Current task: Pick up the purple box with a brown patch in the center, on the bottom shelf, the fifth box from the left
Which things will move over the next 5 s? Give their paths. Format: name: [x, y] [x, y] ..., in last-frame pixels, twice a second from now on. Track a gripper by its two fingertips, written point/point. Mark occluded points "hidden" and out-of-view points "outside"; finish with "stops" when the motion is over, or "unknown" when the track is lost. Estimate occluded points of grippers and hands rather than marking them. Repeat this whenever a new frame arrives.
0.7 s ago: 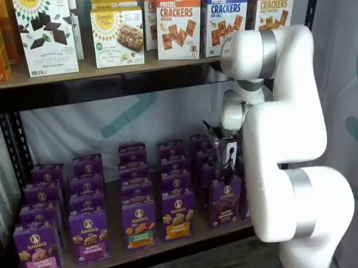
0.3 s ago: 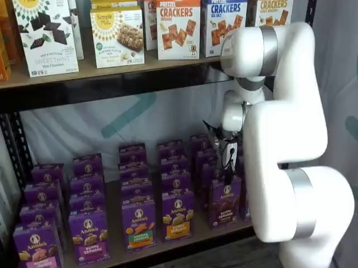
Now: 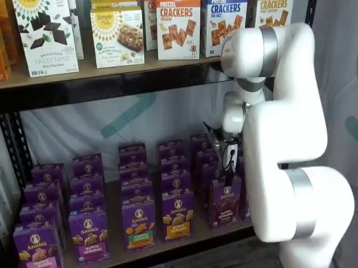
robot gripper: [229, 186]/[223, 176] [229, 190]/[223, 179] [229, 193]/[223, 182] [230, 195]/[223, 184] [229, 195]/[224, 188] [227, 195]/[225, 190] [227, 195]/[225, 190] [226, 194]/[224, 189] [226, 193]/[224, 188] [225, 193]/[223, 188] [225, 197]/[223, 192]

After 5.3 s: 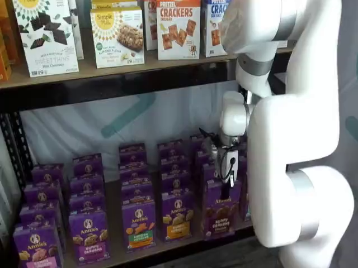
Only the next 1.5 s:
purple chocolate Bunny Grahams box: [222, 210] [223, 212] [224, 205] [223, 196]
robot gripper: [225, 199]/[223, 195] [226, 200]/[224, 195] [228, 194]/[225, 189] [228, 183]/[225, 179]

